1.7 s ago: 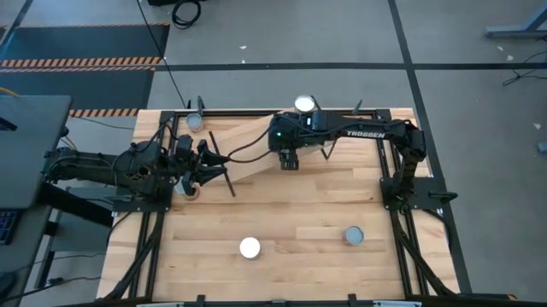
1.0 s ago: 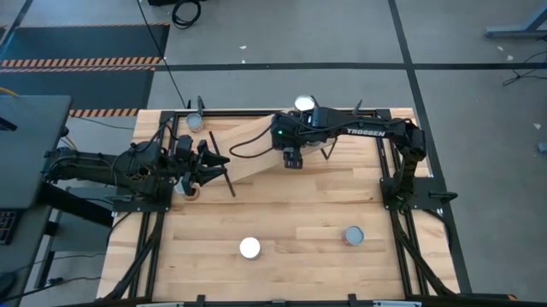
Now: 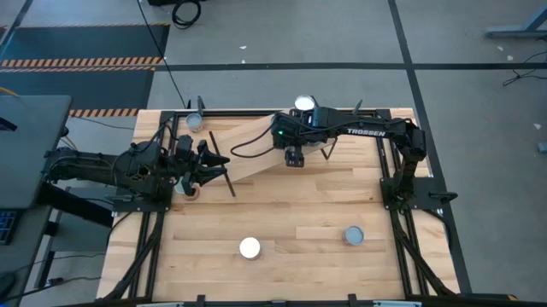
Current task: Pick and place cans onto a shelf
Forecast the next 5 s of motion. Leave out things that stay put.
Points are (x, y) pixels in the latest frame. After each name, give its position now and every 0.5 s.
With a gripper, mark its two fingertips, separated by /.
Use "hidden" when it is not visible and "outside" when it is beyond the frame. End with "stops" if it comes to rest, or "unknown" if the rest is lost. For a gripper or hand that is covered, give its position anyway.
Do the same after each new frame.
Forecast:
small can with pink label: (353, 236) (353, 236) (353, 236) (353, 236) hidden hidden hidden hidden (261, 154) (259, 153) (255, 150)
robot's left gripper: (230, 160)/(227, 170) (230, 160)/(227, 170) (230, 160)/(227, 170) (230, 166)/(226, 175) (232, 191)/(226, 200) (233, 192)/(228, 202) (233, 189)/(229, 199) (233, 185)/(229, 195) stops
robot's right gripper: (287, 152)/(289, 132) (287, 148)/(289, 126) (290, 152)/(295, 127) (319, 208)/(323, 182) (357, 262)/(356, 237) (363, 246)/(359, 222) (355, 243)/(351, 223) (319, 225)/(321, 208) (272, 169)/(275, 151) (264, 161)/(266, 143) (261, 158)/(264, 140)

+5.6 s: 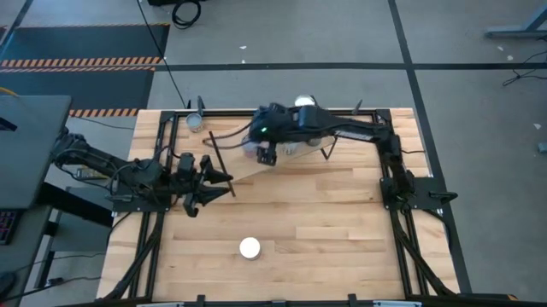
small can with pink label: (251, 148) (253, 147) (254, 146) (256, 142) (258, 135) stops
robot's left gripper: (233, 178)/(230, 189) (239, 163)/(243, 171) (250, 161)/(252, 163) (254, 148)/(256, 150) (254, 144)/(256, 146) (254, 138)/(256, 140) (250, 188)/(250, 191) (220, 231)/(221, 242) (179, 141)/(192, 143) (178, 116)/(194, 113) (181, 116)/(196, 112)
robot's right gripper: (258, 148)/(263, 126) (270, 122)/(280, 99) (274, 128)/(283, 104) (274, 132)/(283, 108) (278, 144)/(285, 120) (275, 156)/(282, 132) (284, 200)/(283, 175) (283, 210)/(284, 185) (279, 210)/(283, 185) (269, 190)/(275, 167) (267, 178)/(275, 156)

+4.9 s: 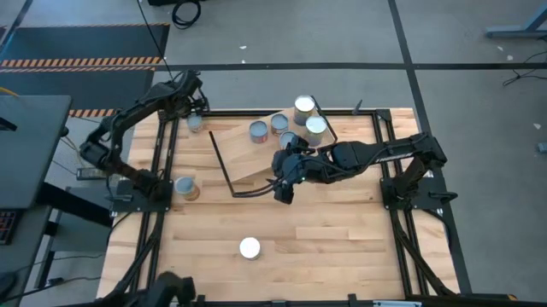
small can with pale label: (195, 123) (195, 123) (195, 123) (195, 123) (194, 125) (194, 127) (195, 127) (196, 121) (197, 112) hidden hidden
robot's left gripper: (180, 115)/(196, 112) (183, 117)/(198, 113) (187, 119)/(201, 116) (186, 122)/(201, 119) (187, 122)/(201, 119) (185, 126)/(201, 123) (186, 130)/(202, 126) (188, 126)/(201, 124) (194, 105)/(208, 106) (228, 137)/(241, 144) (248, 153)/(261, 162)
robot's right gripper: (267, 180)/(275, 157) (267, 171)/(276, 149) (267, 167)/(276, 146) (267, 164)/(276, 143) (267, 164)/(276, 143) (267, 164)/(276, 143) (267, 165)/(276, 144) (277, 162)/(287, 142) (286, 158)/(296, 137) (300, 155)/(310, 134) (300, 158)/(309, 137)

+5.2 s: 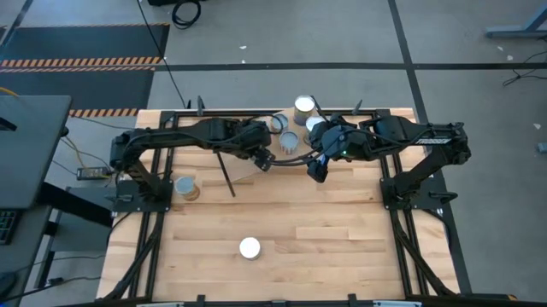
robot's left gripper: (252, 148)/(265, 157) (254, 144)/(268, 153) (256, 139)/(272, 149) (236, 149)/(248, 161) (250, 153)/(256, 157) (249, 149)/(255, 153) (255, 159)/(261, 163) (254, 153)/(260, 156) (247, 164)/(251, 169) (188, 186)/(202, 198) (176, 181)/(194, 192)
robot's right gripper: (300, 158)/(309, 137) (300, 158)/(309, 137) (300, 158)/(309, 137) (299, 158)/(309, 137) (299, 158)/(309, 138) (299, 159)/(309, 139) (298, 166)/(309, 146) (299, 168)/(309, 149) (296, 178)/(303, 156) (289, 188)/(295, 165) (289, 186)/(296, 163)

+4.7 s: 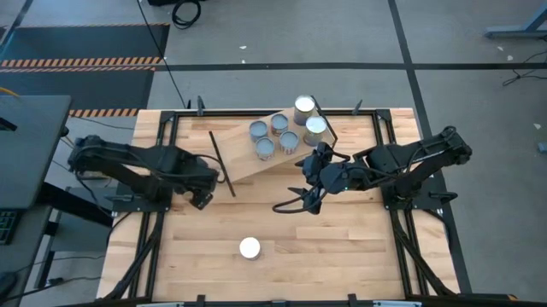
tall can with orange label: (186, 188) (186, 188) (187, 188) (190, 189) (197, 185) (220, 142) (227, 133) (226, 138) (228, 137) stops
robot's left gripper: (182, 184)/(198, 198) (174, 181)/(192, 191) (177, 180)/(194, 189) (184, 181)/(201, 189) (192, 179)/(205, 187) (209, 132)/(224, 140) (220, 123)/(234, 132) (219, 128)/(234, 137) (223, 127)/(236, 137) (222, 126)/(239, 138) (214, 126)/(231, 139)
robot's right gripper: (289, 189)/(296, 166) (288, 182)/(296, 160) (286, 178)/(294, 157) (284, 177)/(292, 156) (285, 174)/(292, 153) (284, 166)/(292, 146) (290, 189)/(297, 168) (291, 191)/(298, 170) (291, 190)/(298, 169) (291, 190)/(298, 170) (291, 189)/(296, 166)

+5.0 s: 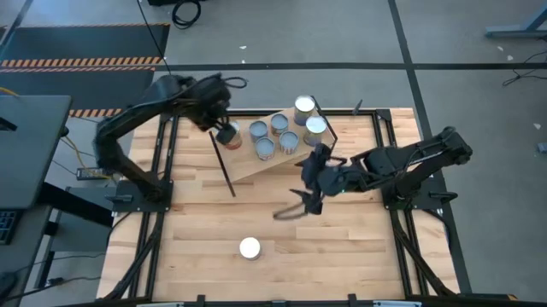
tall can with shiny lid: (250, 248) (250, 248) (248, 246) (245, 244) (245, 240) (246, 242) (250, 244) (255, 243) (256, 241) (255, 209) (248, 160)
robot's left gripper: (214, 126)/(231, 139) (214, 179)/(220, 205) (209, 229)/(210, 253) (225, 238)/(229, 260) (235, 239)/(243, 258) (232, 231)/(235, 252) (247, 232)/(249, 253) (253, 229)/(254, 250) (257, 232)/(258, 251) (253, 212)/(255, 232) (235, 154)/(248, 168)
robot's right gripper: (291, 189)/(296, 166) (296, 221)/(292, 198) (277, 252)/(273, 230) (263, 256)/(261, 235) (252, 247)/(252, 226) (253, 253)/(252, 232) (252, 253)/(252, 232) (254, 253)/(254, 232) (270, 253)/(268, 229) (284, 233)/(284, 210) (290, 233)/(294, 211)

